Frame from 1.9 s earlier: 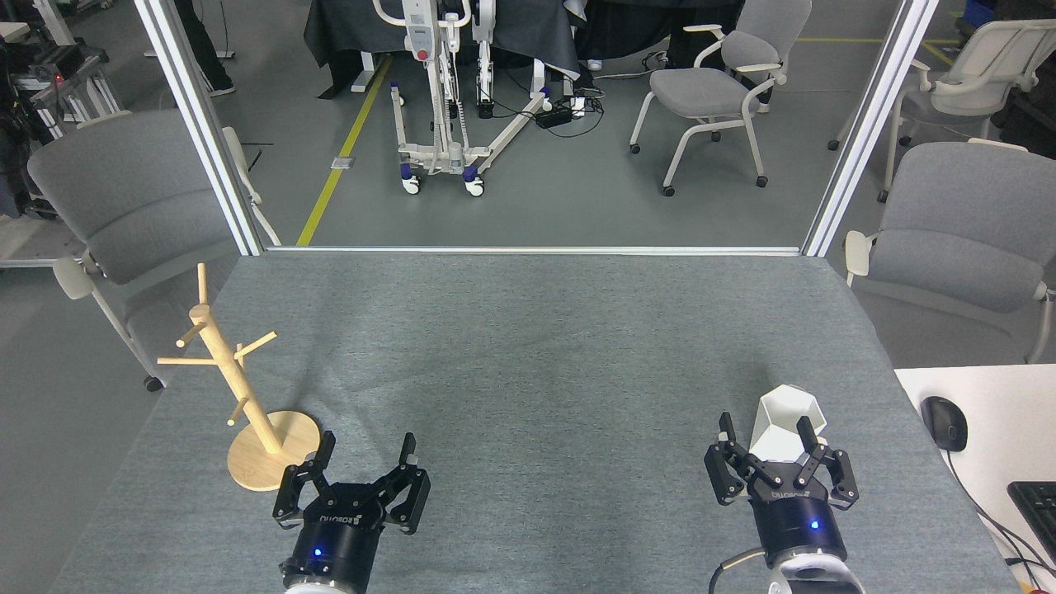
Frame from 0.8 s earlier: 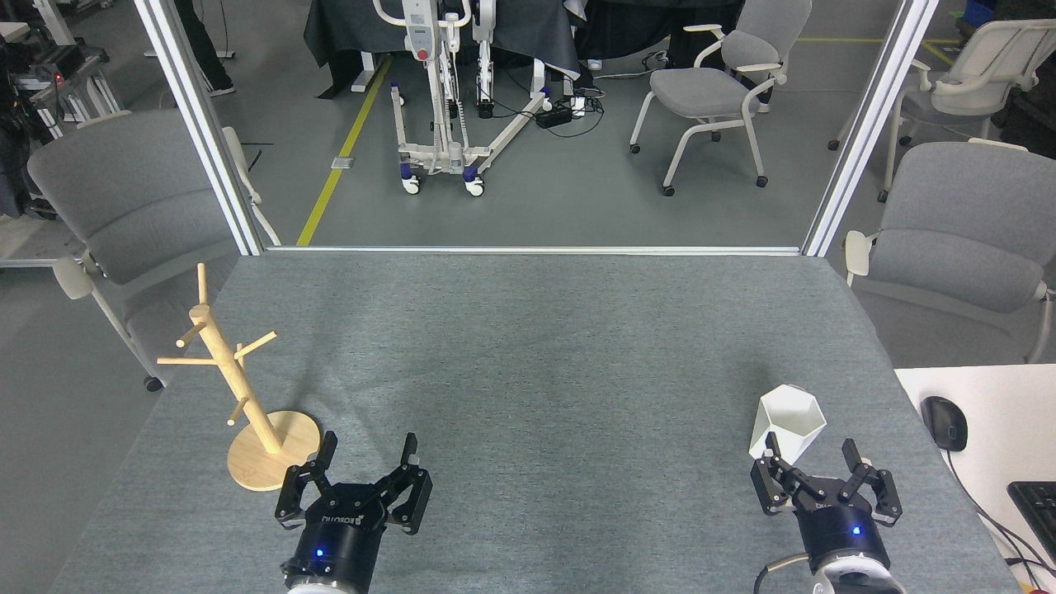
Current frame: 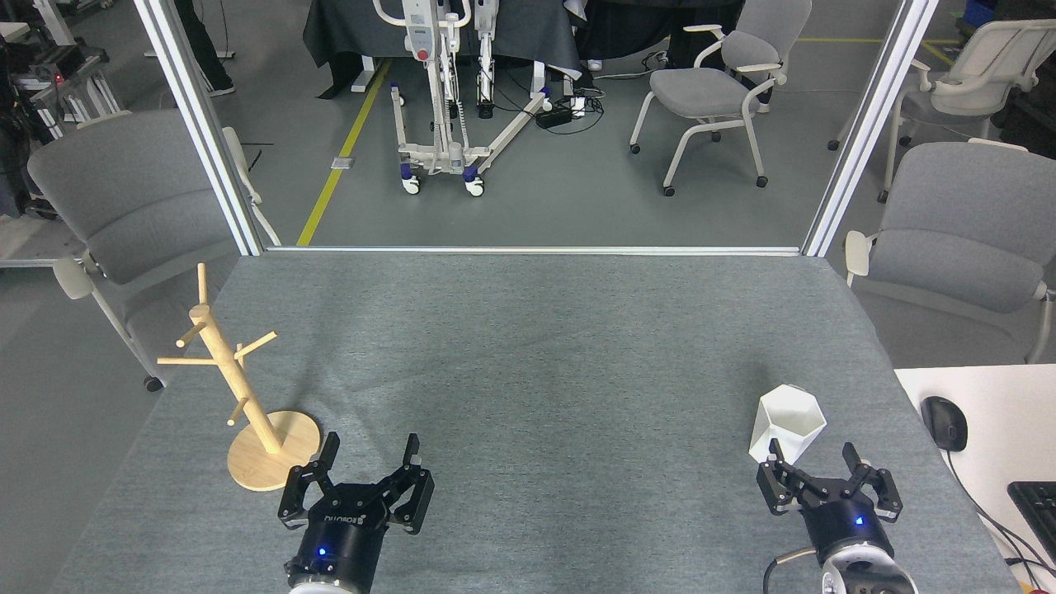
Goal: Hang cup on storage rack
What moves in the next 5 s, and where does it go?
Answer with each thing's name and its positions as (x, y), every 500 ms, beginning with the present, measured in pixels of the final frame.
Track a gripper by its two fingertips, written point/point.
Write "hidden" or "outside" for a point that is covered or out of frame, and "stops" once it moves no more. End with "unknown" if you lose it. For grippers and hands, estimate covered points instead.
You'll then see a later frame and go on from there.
white hexagonal cup: (787, 426) (787, 426) (787, 426) (787, 426) (787, 426) (787, 426) (787, 426) (786, 424) (805, 362) (785, 307) (684, 336)
robot's left gripper: (342, 433)/(414, 435) (347, 433)/(418, 435) (349, 432)/(419, 434) (349, 432)/(419, 434) (352, 431)/(421, 433) (352, 432)/(422, 434) (353, 433)/(423, 435) (354, 422)/(423, 424) (352, 413)/(422, 416) (448, 434)/(512, 472) (542, 392)/(600, 440)
robot's right gripper: (847, 449)/(778, 446) (829, 433)/(763, 431) (833, 427)/(767, 425) (829, 426)/(764, 424) (826, 414)/(762, 410) (822, 414)/(759, 411) (819, 412)/(761, 409) (807, 411)/(767, 409) (830, 353)/(787, 350) (810, 286)/(762, 271) (693, 325)/(645, 311)

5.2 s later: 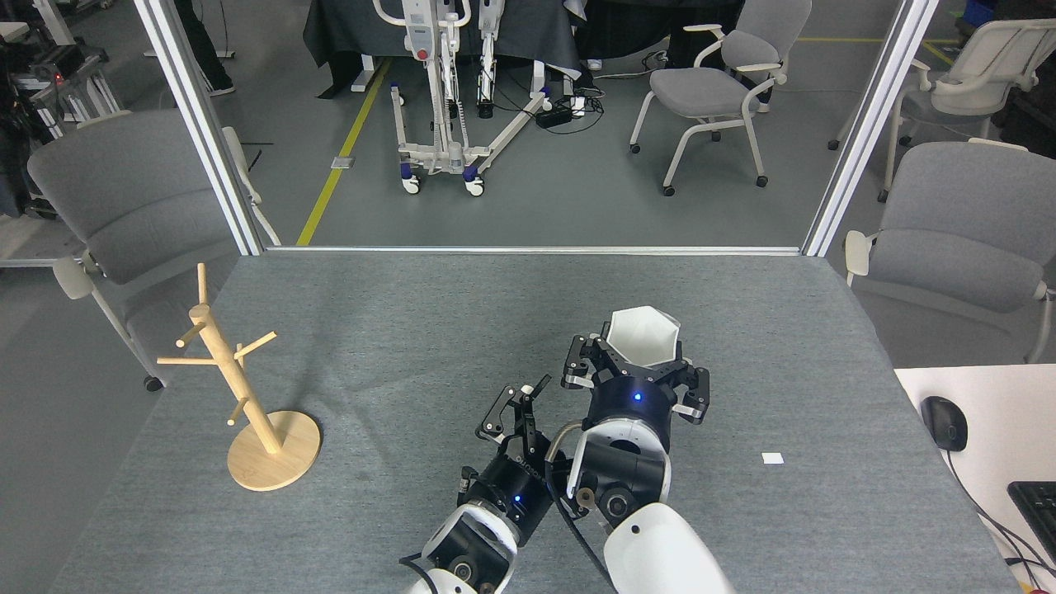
white hexagonal cup: (640, 348) (619, 368) (598, 379) (591, 395) (591, 399) hidden (380, 475) (172, 499) (72, 419) (80, 383) (124, 379)
robot's left gripper: (558, 379)/(614, 429) (585, 393)/(637, 447) (580, 377)/(634, 424) (608, 401)/(608, 401) (606, 409)/(606, 409) (576, 428)/(576, 428) (392, 479)/(392, 479) (170, 504)/(170, 504) (81, 401)/(81, 401) (88, 376)/(88, 376) (131, 372)/(131, 372)
robot's right gripper: (669, 345)/(622, 333) (646, 363)/(600, 353) (624, 375)/(579, 365) (612, 393)/(567, 383) (625, 393)/(553, 378) (641, 332)/(564, 316) (826, 339)/(754, 334) (854, 407)/(782, 410) (837, 406)/(767, 408) (808, 409)/(737, 412) (806, 414)/(736, 417)

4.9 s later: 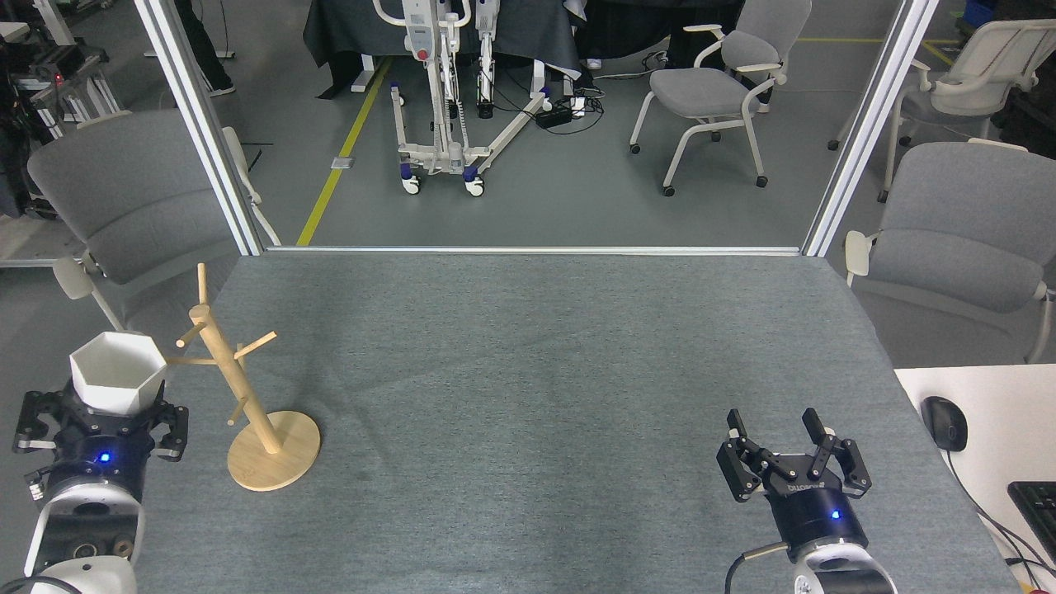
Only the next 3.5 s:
white hexagonal cup: (119, 378) (147, 383) (163, 391) (183, 392) (196, 400) stops
robot's left gripper: (125, 373)/(125, 373) (152, 376)/(152, 376) (166, 389)/(166, 389) (165, 383)/(211, 396) (163, 393)/(238, 414) (193, 440)/(262, 459) (238, 457)/(304, 474) (352, 409)/(418, 422)
robot's right gripper: (807, 414)/(737, 416) (814, 414)/(743, 414) (826, 416)/(753, 412) stops

